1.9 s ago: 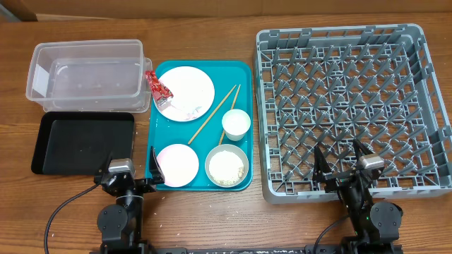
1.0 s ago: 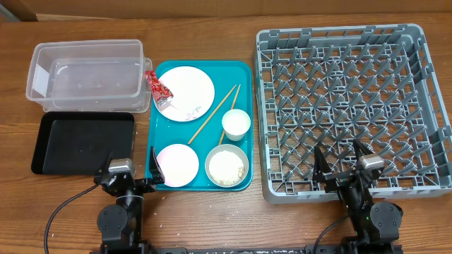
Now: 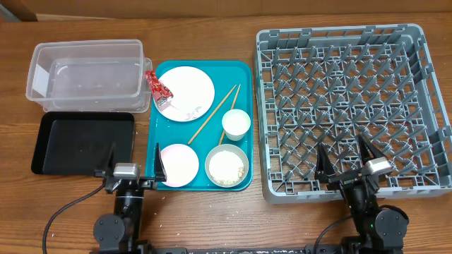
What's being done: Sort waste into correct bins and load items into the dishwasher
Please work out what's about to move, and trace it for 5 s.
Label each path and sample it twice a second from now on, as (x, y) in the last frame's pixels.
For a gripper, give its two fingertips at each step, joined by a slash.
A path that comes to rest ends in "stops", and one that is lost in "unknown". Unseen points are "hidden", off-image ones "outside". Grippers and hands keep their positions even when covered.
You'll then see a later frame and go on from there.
red wrapper: (159, 89) (159, 89) (159, 89) (160, 91) (166, 99) (175, 100) (112, 65) (88, 85) (85, 86) stops
crumpled white napkin: (189, 97) (189, 97) (189, 97) (189, 97) (190, 96) (194, 90) (126, 47) (119, 85) stops
robot's left gripper: (116, 141)/(157, 143) (104, 105)/(150, 112) (139, 40)/(178, 50) (153, 81)/(184, 84) (166, 96)/(194, 100) (186, 95)/(186, 95) (118, 56)/(118, 56) (99, 81)/(126, 69) (155, 49)/(184, 45) (194, 64)/(222, 65) (195, 133)/(219, 138)
robot's right gripper: (320, 144)/(358, 134) (329, 134)/(371, 122) (318, 101)/(356, 96) (301, 109)/(333, 105) stops

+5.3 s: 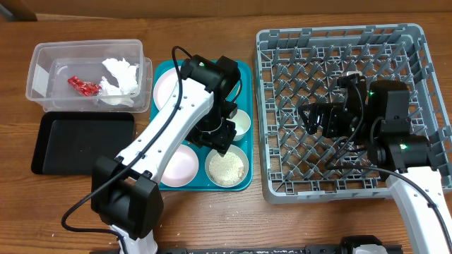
grey bowl: (227, 166) (227, 166) (227, 166) (227, 166) (227, 166) (227, 166) (227, 166) (227, 166) (228, 162) (228, 159) (228, 155)
white rice: (227, 168) (227, 168) (227, 168) (227, 168) (227, 168) (227, 168) (227, 168) (227, 168) (227, 164) (227, 161) (227, 157)
robot's left gripper: (202, 148)/(223, 155) (168, 140)/(194, 137) (180, 149)/(198, 144) (177, 151)/(199, 145) (188, 142)/(210, 140) (204, 149)/(220, 152) (233, 163)/(249, 175) (234, 171)/(245, 184) (237, 173)/(245, 186) (240, 177)/(240, 177) (234, 175)/(235, 175)

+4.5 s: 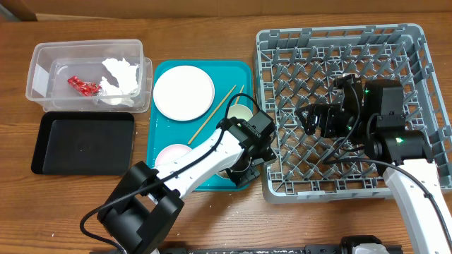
grey bowl: (228, 159) (228, 155) (218, 144) (159, 127) (121, 127) (97, 121) (86, 109) (78, 103) (64, 108) (64, 118) (103, 107)
white rice: (227, 161) (227, 156) (217, 146) (159, 129) (117, 130) (93, 129) (89, 141) (90, 145) stops
robot's left gripper: (240, 177)/(240, 177) (235, 174)/(235, 174) (233, 156)/(233, 156) (177, 121)/(177, 121) (125, 124)/(125, 124) (97, 112)/(97, 111) (78, 104)/(78, 104) (70, 98)/(70, 98) (54, 102)/(54, 102) (58, 119)/(58, 119) (72, 104)/(72, 104)

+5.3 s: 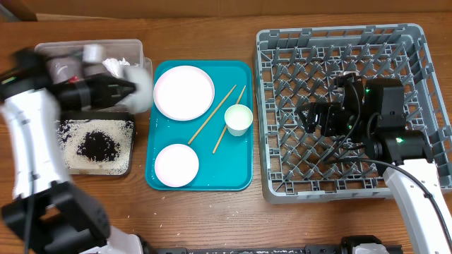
grey bowl: (136, 89) (173, 114) (188, 124) stops
white cup: (239, 120) (239, 120) (235, 110) (229, 93) (222, 76) (224, 72) (232, 76) (245, 89) (278, 135) (295, 169) (285, 178)
robot's left gripper: (136, 87)/(136, 87) (201, 123)/(201, 123) (202, 100)/(223, 108) (232, 115)/(232, 115) (210, 73)/(210, 73) (221, 74)/(221, 74) (228, 81)/(229, 79) (204, 71)/(208, 67) (139, 59)/(148, 52) (107, 76)/(131, 67) (102, 78)/(132, 67)
robot's right gripper: (298, 110)/(329, 107) (298, 111)/(329, 107) (298, 111)/(329, 107) (298, 111)/(329, 107) (254, 84)/(266, 71) (232, 90)/(239, 72) (233, 84)/(238, 72) (245, 84)/(253, 81) (276, 134)/(297, 137) (289, 163)/(311, 167) (267, 144)/(297, 147)

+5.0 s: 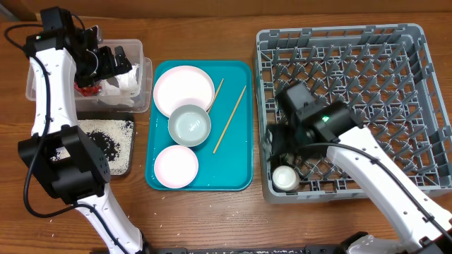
grey bowl: (189, 126) (189, 126) (189, 126) (189, 126) (260, 37) (296, 41) (300, 44) (291, 48) (289, 49) (289, 49) (283, 65)
robot's right gripper: (267, 144)/(297, 147) (209, 111)/(226, 109) (208, 121)/(211, 121) (209, 126)/(209, 126) (292, 45)/(293, 45) (316, 47)/(316, 47) (314, 48)/(314, 48) (292, 55)/(304, 52) (259, 61)/(282, 55) (325, 27)/(345, 36) (303, 39)/(319, 46)

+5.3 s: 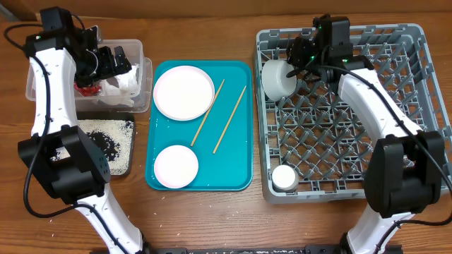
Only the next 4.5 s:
pale pink bowl: (177, 166) (177, 166) (196, 141) (227, 116) (293, 94) (310, 94) (297, 103) (283, 122) (280, 127) (280, 127)
robot's right gripper: (288, 50)/(302, 54) (200, 117)/(220, 114) (200, 157)/(201, 157) (272, 100)/(272, 100) (322, 94)/(322, 94) (320, 93)/(321, 92) (310, 101)/(311, 101) (266, 122)/(287, 110) (214, 65)/(241, 67) (205, 91)/(220, 92)

